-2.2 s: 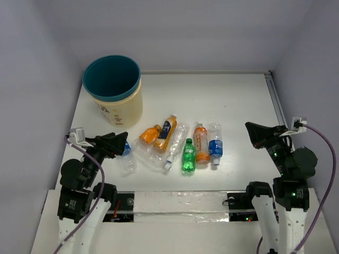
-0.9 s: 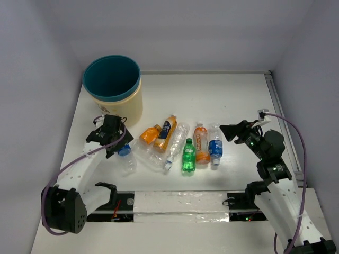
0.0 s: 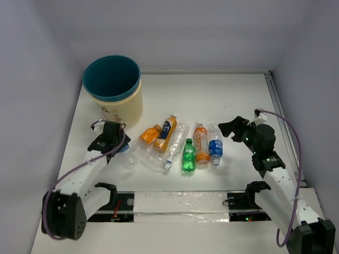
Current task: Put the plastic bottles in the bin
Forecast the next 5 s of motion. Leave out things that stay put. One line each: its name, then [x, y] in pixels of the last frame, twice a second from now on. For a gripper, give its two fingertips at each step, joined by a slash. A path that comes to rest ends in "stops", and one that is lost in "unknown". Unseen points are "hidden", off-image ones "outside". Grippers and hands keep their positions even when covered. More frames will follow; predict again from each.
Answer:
clear bottle with blue label: [124, 150] [115, 132] [107, 120] [104, 108] [103, 84] hidden hidden [123, 91] hidden [122, 91] [122, 91]
clear bottle with blue label: [215, 144] [215, 144] [215, 144] [215, 144] [219, 137] [206, 127] [175, 107] [138, 69] [125, 73] [116, 83] [113, 84]
robot's left gripper: [116, 148]/[126, 139] [107, 123]/[118, 116] [101, 110]/[113, 106] [96, 99]/[109, 94] [95, 79]/[108, 72] [86, 56]/[99, 46] [86, 58]/[105, 44] [99, 108]/[109, 102] [120, 134]/[130, 129] [136, 136]/[147, 133] [168, 146]/[177, 147]
robot's right gripper: [219, 124]/[230, 127] [216, 127]/[229, 132] [209, 131]/[223, 134] [208, 130]/[221, 132] [214, 121]/[224, 123] [200, 113]/[209, 113] [169, 81]/[178, 81] [136, 43]/[145, 45] [128, 40]/[138, 43] [123, 44]/[138, 44] [188, 101]/[188, 101]

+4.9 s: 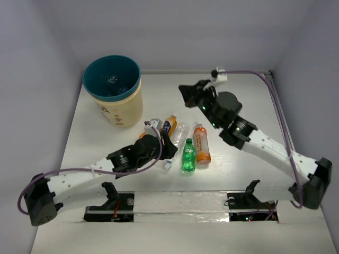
green soda bottle: [189, 156] [189, 156] [189, 156] [189, 156] [190, 155] [189, 154] [170, 98] [112, 53] hidden hidden hidden
tall bottle with orange label: [202, 143] [202, 143] [202, 143] [202, 143] [204, 141] [206, 138] [215, 128] [208, 130] [177, 95] [148, 60] [122, 58]
robot's left gripper: [167, 147]/[176, 147] [185, 148]/[192, 149] [182, 154]/[197, 156] [185, 155]/[196, 157] [183, 156]/[198, 158] [185, 154]/[196, 156] [165, 99]/[177, 97] [107, 57]/[119, 50] [100, 74]/[118, 63] [126, 132]/[130, 128] [132, 147]/[144, 138]
robot's right gripper: [179, 86]/[179, 86] [210, 129]/[212, 129] [201, 135]/[215, 137] [196, 140]/[210, 141] [193, 137]/[207, 138] [199, 134]/[208, 135] [208, 122]/[216, 123] [200, 126]/[207, 126] [171, 89]/[177, 89] [135, 42]/[142, 43] [116, 50]/[126, 53]

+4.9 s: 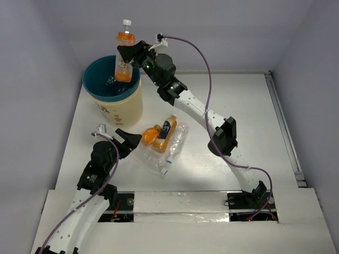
tall bottle with orange label: [125, 52] [115, 78] [120, 87] stops
clear bottle with white cap: [148, 157] [148, 157] [148, 158] [149, 158] [147, 153] [134, 120] [114, 72] hidden [103, 89] stops
clear bottle with blue-white cap: [177, 142] [177, 142] [177, 142] [177, 142] [176, 140] [177, 142] [177, 140] [180, 143] [184, 144] [179, 112] [147, 69]
robot's left gripper: [129, 144]/[140, 135] [134, 154]/[148, 144] [135, 155]/[149, 145] [138, 153]/[146, 147] [136, 148]/[143, 143] [123, 115]/[132, 109] [97, 67]/[110, 60] [90, 61]/[102, 55] [90, 73]/[109, 64] [99, 83]/[113, 76] [110, 122]/[119, 118]
robot's right gripper: [118, 47]/[127, 49] [115, 59]/[132, 59] [157, 88]/[165, 87] [180, 133]/[196, 134] [178, 133]/[193, 136] [178, 129]/[192, 133] [178, 127]/[192, 131] [180, 128]/[194, 131] [186, 130]/[195, 132] [185, 98]/[194, 99] [141, 30]/[153, 32]

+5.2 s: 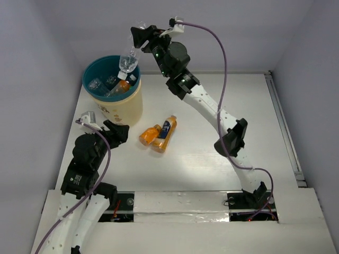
clear bottle with blue-white cap: [132, 51] [122, 74] [104, 89] stops
small orange bottle: [150, 135] [150, 135] [150, 135] [150, 135] [151, 135] [148, 127] [139, 94] [130, 80] [123, 77] [123, 78] [123, 80]
orange bottle with navy label: [165, 134] [165, 134] [165, 134] [165, 134] [167, 135] [169, 136] [170, 137] [172, 122] [174, 104] [149, 57] [124, 57]
robot's left gripper: [116, 130]/[128, 126] [123, 135]/[136, 131] [134, 134]/[149, 130] [138, 127]/[154, 124] [141, 137]/[157, 135] [143, 139]/[155, 137] [136, 103]/[148, 99] [111, 64]/[124, 56] [108, 68]/[127, 57] [87, 84]/[108, 76] [89, 114]/[109, 107]
robot's right gripper: [132, 28]/[144, 29] [117, 52]/[136, 50] [158, 69]/[158, 69] [169, 125]/[182, 125] [170, 121]/[184, 124] [165, 125]/[179, 126] [166, 131]/[175, 131] [171, 125]/[180, 125] [169, 98]/[178, 98] [141, 38]/[151, 37] [116, 61]/[129, 55]

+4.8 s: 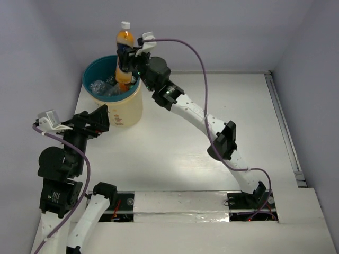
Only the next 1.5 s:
orange bottle with navy label: [124, 54] [122, 61] [118, 77] [118, 82]
robot's left gripper: [86, 110]/[106, 103] [91, 115]/[110, 108] [89, 117]/[107, 110] [99, 124]/[117, 118]
robot's right gripper: [118, 50]/[129, 46] [112, 74]/[129, 63] [137, 51]/[154, 44] [217, 116]/[220, 115]

